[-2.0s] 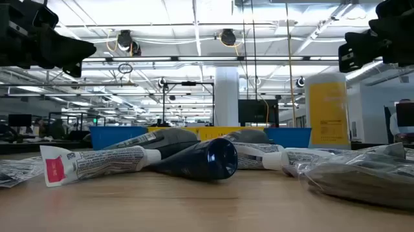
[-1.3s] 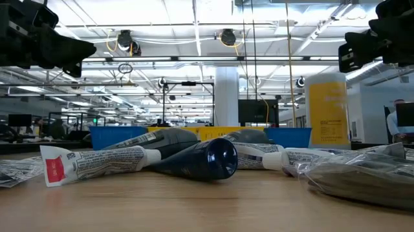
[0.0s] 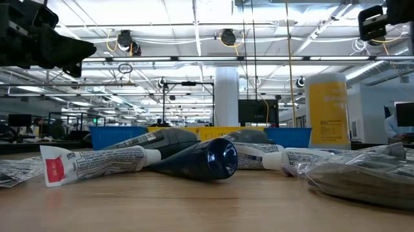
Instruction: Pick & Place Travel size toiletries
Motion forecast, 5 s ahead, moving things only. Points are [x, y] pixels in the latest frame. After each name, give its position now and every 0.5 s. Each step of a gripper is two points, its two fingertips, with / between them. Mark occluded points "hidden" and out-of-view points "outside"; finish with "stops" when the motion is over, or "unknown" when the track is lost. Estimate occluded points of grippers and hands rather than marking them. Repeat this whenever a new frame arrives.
dark item in clear plastic bag: [375, 157] [375, 157] [375, 157] [375, 157] [357, 144] [284, 101] [276, 107] [276, 125] hidden hidden hidden
robot's right gripper: outside outside/[374, 11] [365, 97]/[332, 112] [361, 137]/[352, 149] [358, 140]/[356, 141] [287, 69]/[287, 69] [281, 85]/[281, 85] [278, 110]/[278, 110] [283, 107]/[283, 103] [272, 49]/[263, 57] [263, 93]/[247, 101]

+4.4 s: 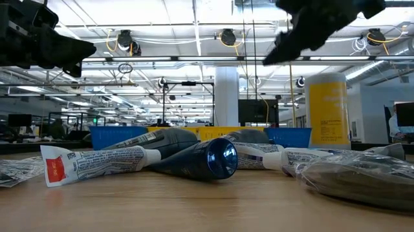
dark blue tube: hidden hidden hidden [275, 143] [260, 134] [245, 123] hidden hidden hidden hidden hidden
white and red toothpaste tube: [98, 163] [98, 163] [98, 163] [95, 163] [89, 164] stops
dark blue tube with shiny cap: [197, 160] [197, 160] [197, 160] [190, 161] [180, 162] stops
grey bottle: [241, 146] [240, 146] [240, 147] [236, 148] [230, 148] stops
robot's right gripper: [273, 57]/[267, 64] [267, 85]/[252, 92] [268, 131]/[255, 126] [268, 137]/[257, 133] [257, 154]/[249, 150] [251, 95]/[251, 96] [245, 104]/[246, 104] [235, 129]/[236, 126] [234, 129]/[235, 125] [236, 76]/[237, 78] [304, 78]/[292, 82]

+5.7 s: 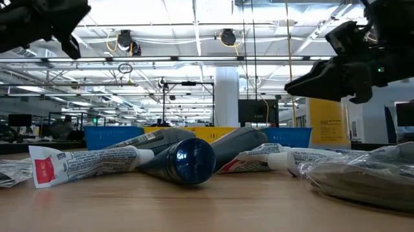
grey bottle: [155, 146] [155, 146] [155, 146] [155, 146] [155, 143] [166, 105] [170, 105] hidden hidden hidden hidden
robot's left gripper: [90, 2]/outside [144, 10]/[143, 7] [183, 55]/[182, 52] [160, 134]/[171, 122] [154, 158]/[167, 157] [167, 100]/[179, 91] [172, 111]/[184, 109] [173, 136]/[186, 135] [175, 139]/[192, 136] [188, 86]/[204, 80] [188, 85]/[196, 74]

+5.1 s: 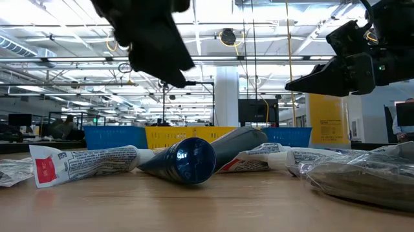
white and red toothpaste tube: [89, 164] [65, 164] [41, 164] [41, 164] [41, 164] [41, 164] [40, 163] [64, 124] [102, 107] [123, 105] [127, 117]
robot's left gripper: [184, 84]/[188, 67] [141, 131]/[154, 105] [109, 172]/[118, 165] [33, 109]/[41, 102] [24, 133]/[72, 115] [28, 161]/[79, 140] [68, 169]/[93, 157] [107, 136]/[113, 132] [127, 97]/[129, 95] [137, 81]/[139, 80] [134, 118]/[137, 118]

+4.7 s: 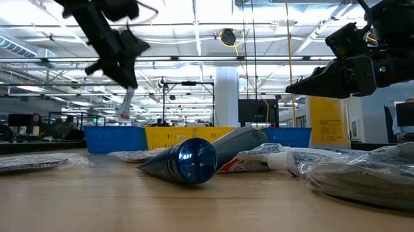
white and red toothpaste tube: [126, 102] [128, 127] hidden hidden hidden hidden hidden hidden hidden hidden hidden
white toothpaste tube with ribbed cap: [340, 162] [340, 162] [340, 162] [340, 162] [340, 162] [340, 162] [340, 162] [330, 161] [320, 161] stops
dark item in clear plastic bag: [369, 181] [369, 181] [369, 181] [369, 181] [369, 181] [369, 181] [369, 181] [376, 165] [383, 150] [325, 152] [325, 152]
robot's left gripper: [134, 92]/[137, 91] [133, 125]/[137, 124] [131, 119]/[143, 115] [156, 69]/[165, 60] [190, 93]/[200, 90] [201, 125]/[212, 127] stops
robot's right gripper: [289, 86]/[286, 87] [289, 86]/[286, 87] [289, 87]/[286, 87] [289, 88]/[287, 89] [300, 75]/[290, 81] [386, 85]/[351, 101] outside/[395, 141] outside [378, 117]/[378, 117] [370, 135]/[370, 135] [319, 126]/[322, 127]

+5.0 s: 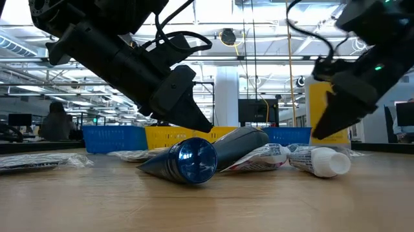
dark blue tube with shiny cap: [182, 162] [182, 162] [182, 162] [182, 162] [182, 162] [182, 162] [182, 162] [189, 162] [193, 136] [204, 71] [229, 81]
grey bottle: [232, 148] [232, 148] [232, 148] [232, 148] [232, 148] [232, 148] [232, 148] [237, 149] [243, 149] stops
dark item in clear plastic bag: [325, 152] [326, 152] [291, 117] hidden hidden hidden hidden hidden hidden hidden hidden
robot's left gripper: [200, 126]/[211, 128] [198, 128]/[209, 131] [199, 128]/[210, 130] [199, 128]/[210, 130] [199, 128]/[210, 130] [199, 128]/[210, 130] [175, 118]/[170, 117] [200, 150]/[179, 160] [195, 171]/[181, 173] [219, 59]/[219, 57] [229, 97]/[230, 97]
robot's right gripper: [319, 126]/[322, 127] [306, 142]/[306, 141] [273, 83]/[274, 83] [273, 109]/[273, 109] [275, 124]/[275, 124] [265, 107]/[270, 107] [256, 69]/[251, 78] [264, 64]/[254, 72] [295, 104]/[283, 109] [308, 82]/[297, 87] [307, 83]/[297, 87]

